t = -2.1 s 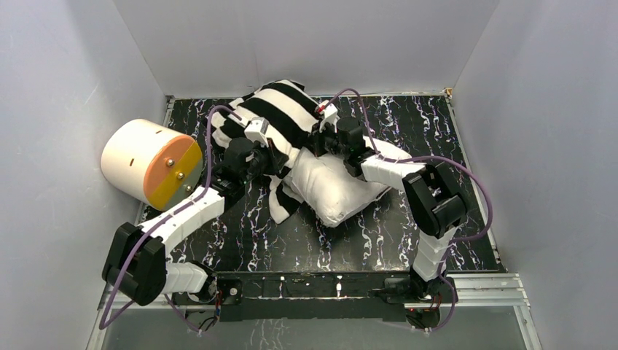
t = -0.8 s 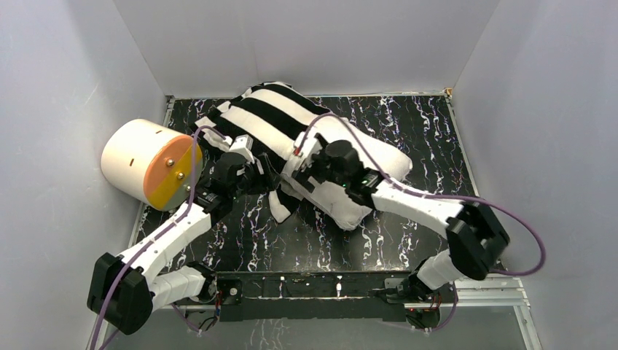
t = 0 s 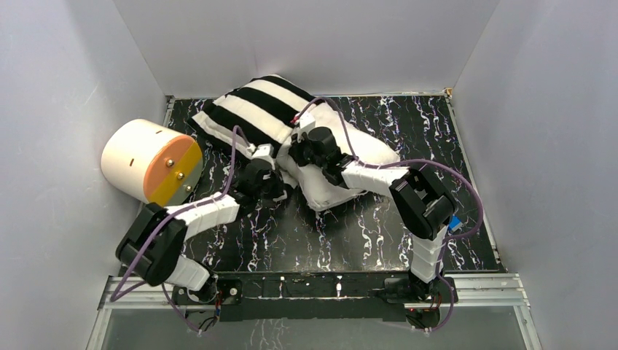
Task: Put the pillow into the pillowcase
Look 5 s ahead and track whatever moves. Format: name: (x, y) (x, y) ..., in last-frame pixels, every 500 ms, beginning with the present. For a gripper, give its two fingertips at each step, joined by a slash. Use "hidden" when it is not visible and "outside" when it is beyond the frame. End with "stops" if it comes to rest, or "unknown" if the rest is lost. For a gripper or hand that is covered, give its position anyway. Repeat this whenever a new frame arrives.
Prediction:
white pillow: (323, 153) (326, 153) (336, 158) (336, 178) (337, 178) (337, 176) (338, 174) (341, 175) stops
black and white striped pillowcase: (259, 120) (261, 120) (268, 118) (273, 120) (278, 121) (284, 122) (290, 124) (287, 128) (285, 129) (289, 126) (298, 125)
robot's left gripper: (283, 185)/(285, 185) (311, 188)/(313, 188) (332, 146)/(334, 147) (346, 127)/(357, 134) (320, 125)/(340, 138) (317, 151)/(321, 153) (343, 183)/(344, 185) (319, 167)/(333, 176) (344, 130)/(363, 144) (390, 143)/(391, 145) (373, 166)/(377, 169)
robot's right gripper: (291, 150)/(292, 149) (301, 124)/(302, 124) (311, 116)/(312, 116) (336, 132)/(339, 137) (385, 109)/(403, 118) (349, 156)/(367, 155) (341, 153)/(345, 155) (350, 148)/(366, 150) (383, 143)/(399, 149) (374, 155)/(378, 159) (369, 153)/(372, 156)

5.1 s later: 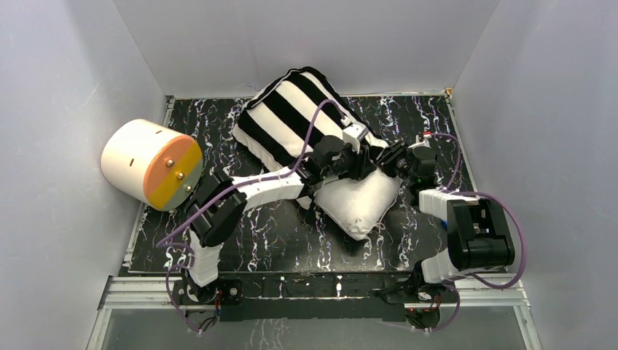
white pillow: (344, 172) (343, 173) (343, 174) (343, 172) (342, 169) (341, 167) (341, 166) (342, 160) (335, 153) (325, 168) (328, 169)
black and white striped pillowcase: (300, 126) (302, 126) (302, 126) (299, 129) (295, 136) (292, 142) (292, 140) (293, 138) (288, 126) (298, 103) (321, 97)
robot's left gripper: (371, 165)/(377, 169) (322, 149)/(341, 161) (316, 182)/(319, 184) (330, 211)/(332, 212) (300, 189)/(315, 193) (278, 191)/(295, 191) (267, 186)/(285, 185) (265, 183)/(281, 180) (244, 128)/(262, 127) (261, 131)/(278, 136) (290, 123)/(306, 133)
robot's right gripper: (369, 152)/(372, 156) (378, 149)/(394, 153) (343, 183)/(357, 182) (338, 172)/(345, 174) (343, 173)/(359, 170) (328, 204)/(344, 182) (322, 211)/(324, 182) (332, 197)/(331, 193) (302, 159)/(302, 159) (349, 151)/(349, 151) (359, 160)/(363, 159)

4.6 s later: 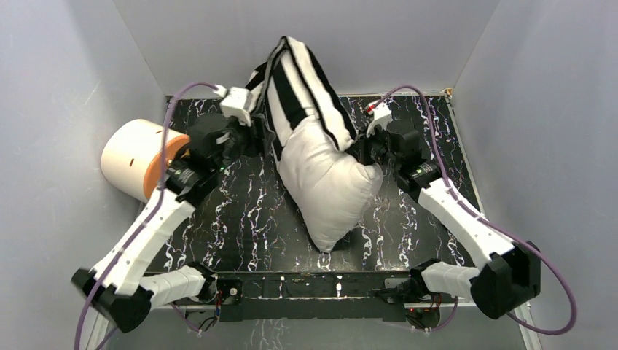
white pillow: (323, 170) (328, 168) (350, 167) (352, 167) (352, 167) (350, 166) (349, 168) (349, 168) (344, 163) (344, 164) (351, 165)
black and white striped pillowcase: (299, 100) (324, 97) (340, 106) (339, 106) (337, 106) (329, 108) (315, 111) (314, 112) (316, 114) (297, 118) (294, 120)
robot's left gripper: (257, 129)/(274, 133) (289, 125)/(305, 134) (315, 106)/(327, 121) (334, 108)/(343, 126) (339, 110)/(347, 130) (335, 129)/(336, 131) (332, 151)/(334, 152) (298, 129)/(312, 138) (297, 151)/(298, 152) (298, 179)/(300, 180) (295, 132)/(309, 139)
robot's right gripper: (347, 148)/(347, 148) (358, 159)/(360, 159) (369, 143)/(390, 143) (361, 139)/(377, 141) (353, 144)/(363, 145) (347, 145)/(355, 146) (343, 138)/(352, 142) (343, 137)/(360, 135) (318, 155)/(328, 153) (313, 147)/(318, 146) (346, 127)/(364, 124)

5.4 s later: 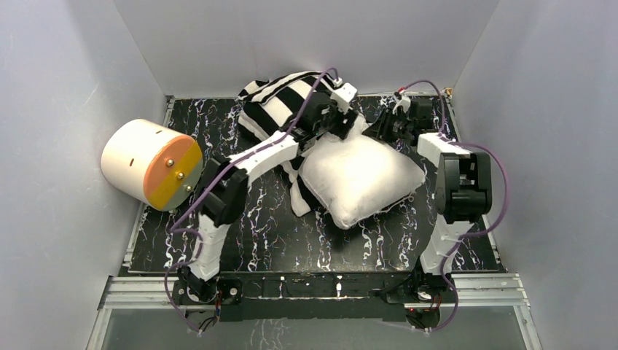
white pillow: (351, 166) (348, 168) (346, 168) (346, 166) (343, 159) (330, 129) (322, 124) (323, 116) (326, 112) (327, 109) (329, 103)
black and white striped pillowcase: (289, 118) (290, 118) (284, 120) (289, 121) (286, 120) (271, 114) (265, 115) (261, 115) (261, 116) (268, 121) (281, 130)
robot's left gripper: (337, 111)/(352, 123) (366, 118)/(367, 120) (346, 135)/(358, 143) (362, 155)/(382, 177) (361, 161)/(363, 163) (337, 101)/(340, 102) (332, 90)/(335, 92) (322, 77)/(326, 78) (324, 80)/(327, 81) (321, 81)/(325, 82) (304, 80)/(307, 81)
robot's right gripper: (363, 133)/(367, 134) (349, 128)/(349, 128) (346, 129)/(350, 131) (382, 117)/(402, 125) (397, 127)/(415, 137) (402, 127)/(414, 137) (380, 137)/(386, 148) (405, 130)/(415, 144) (352, 146)/(361, 157) (314, 136)/(318, 142) (342, 123)/(342, 123)

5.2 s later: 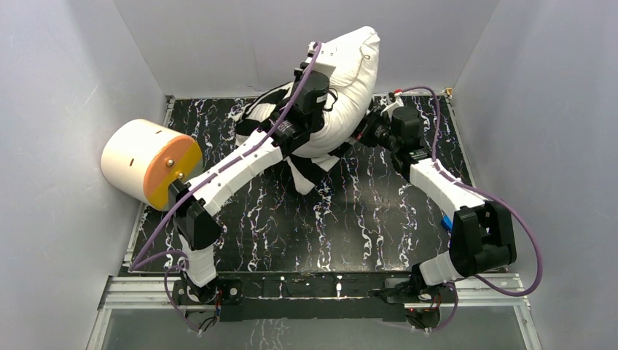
white pillow: (330, 101) (335, 112) (340, 124) (342, 128) (341, 127) (340, 117) (342, 71) (340, 53) (343, 56) stops
black and white striped pillowcase: (288, 134) (288, 137) (288, 139) (288, 141) (288, 141) (291, 140) (304, 127) (301, 112) (302, 120) (309, 132) (331, 150)
robot's left gripper: (299, 79)/(302, 80) (294, 94)/(298, 95) (319, 115)/(339, 124) (276, 107)/(296, 111) (284, 114)/(304, 120) (281, 119)/(298, 124) (308, 91)/(310, 91) (307, 89)/(309, 89) (331, 80)/(333, 80) (313, 59)/(316, 58) (304, 57)/(306, 56)
robot's right gripper: (343, 128)/(343, 128) (344, 147)/(344, 147) (341, 151)/(341, 151) (340, 152)/(340, 152) (341, 153)/(341, 153) (342, 154)/(342, 154) (346, 123)/(346, 123) (356, 100)/(356, 100) (355, 82)/(355, 82) (339, 83)/(339, 83) (342, 84)/(342, 84)

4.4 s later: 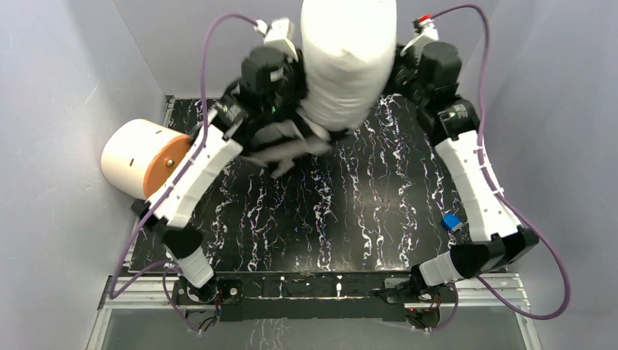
white pillow: (346, 58) (348, 56) (335, 55) (330, 57) (328, 55) (330, 48) (331, 41) (331, 40) (328, 60) (342, 117) (358, 165)
black and white striped pillowcase: (302, 126) (326, 146) (311, 142) (293, 137) (292, 143) (298, 139) (295, 133) (338, 145) (296, 120) (275, 147) (275, 162)
robot's left gripper: (319, 76)/(321, 76) (318, 76)/(320, 75) (327, 58)/(329, 58) (316, 37)/(318, 37) (303, 42)/(304, 41) (305, 27)/(307, 26) (306, 24)/(308, 23) (316, 47)/(318, 47) (306, 43)/(308, 44) (306, 144)/(318, 150) (292, 146)/(310, 154)
robot's right gripper: (359, 70)/(359, 70) (370, 68)/(370, 68) (349, 74)/(349, 74) (343, 83)/(343, 83) (338, 73)/(338, 73) (347, 66)/(347, 66) (349, 65)/(349, 65) (361, 48)/(361, 48) (339, 97)/(339, 97) (374, 164)/(398, 165) (382, 120)/(415, 115)

